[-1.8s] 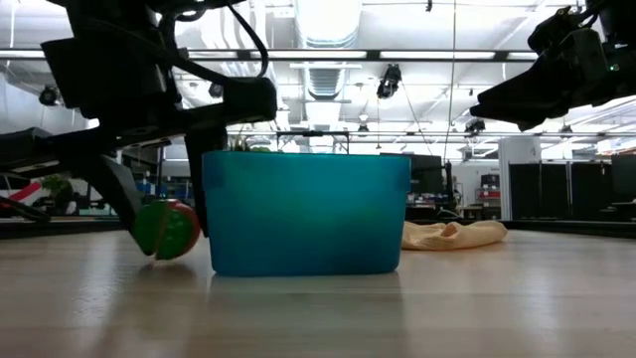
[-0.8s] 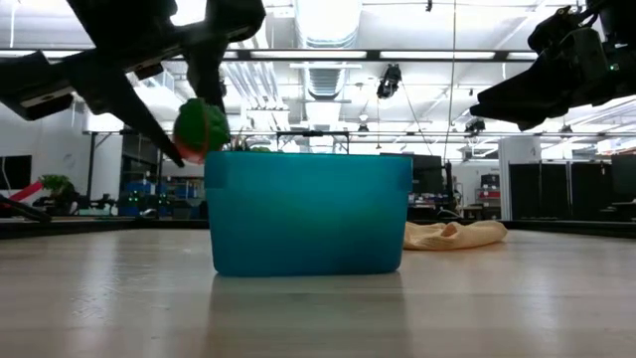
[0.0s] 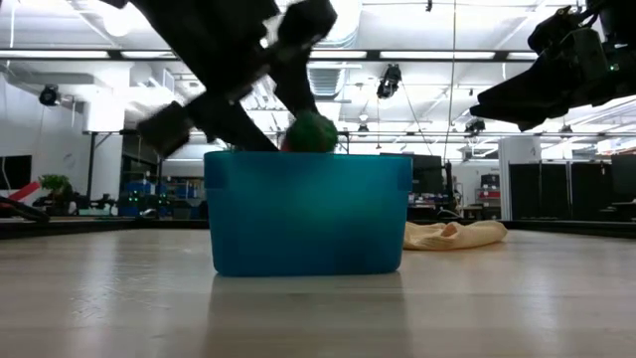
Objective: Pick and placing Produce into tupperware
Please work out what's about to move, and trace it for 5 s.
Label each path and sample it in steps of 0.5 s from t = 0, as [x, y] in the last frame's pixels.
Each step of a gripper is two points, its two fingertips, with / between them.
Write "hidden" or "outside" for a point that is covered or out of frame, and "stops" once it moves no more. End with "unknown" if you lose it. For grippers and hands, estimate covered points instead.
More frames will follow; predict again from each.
red and green toy strawberry: [309, 138] [326, 148] hidden hidden hidden hidden hidden hidden hidden hidden hidden
robot's left gripper: [320, 140]/[294, 164] [340, 148]/[315, 172] [354, 134]/[325, 167] [378, 28]/[377, 54] outside outside outside [166, 36]/[161, 23] [176, 93]/[172, 81] [172, 105]/[171, 104] [169, 114]/[169, 114]
robot's right gripper: [476, 100]/[469, 111] [476, 101]/[469, 112] [476, 101]/[469, 112] [476, 101]/[469, 111] [475, 99]/[469, 110] [476, 100]/[469, 111] [476, 100]/[469, 111] [476, 100]/[469, 111] [475, 100]/[469, 111] [475, 99]/[469, 112] [480, 75]/[472, 86]

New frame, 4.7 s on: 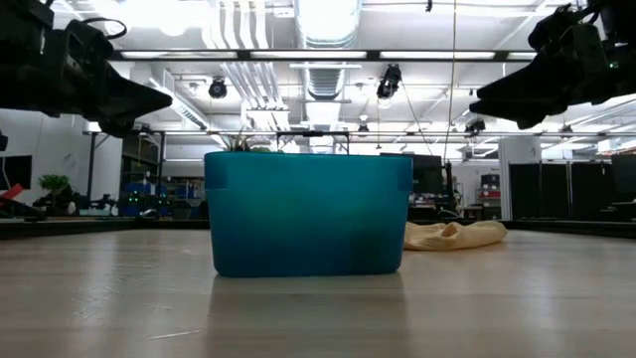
robot's left gripper: [169, 114]/[169, 114] [169, 114]/[169, 114] [168, 118]/[168, 118] [160, 114]/[160, 114] [156, 110]/[156, 110] [155, 104]/[155, 104] stops
robot's right gripper: [475, 98]/[469, 110] [491, 66]/[483, 75] [503, 87]/[503, 87] [503, 94]/[503, 94] [501, 96]/[501, 96] [498, 99]/[498, 99] stops

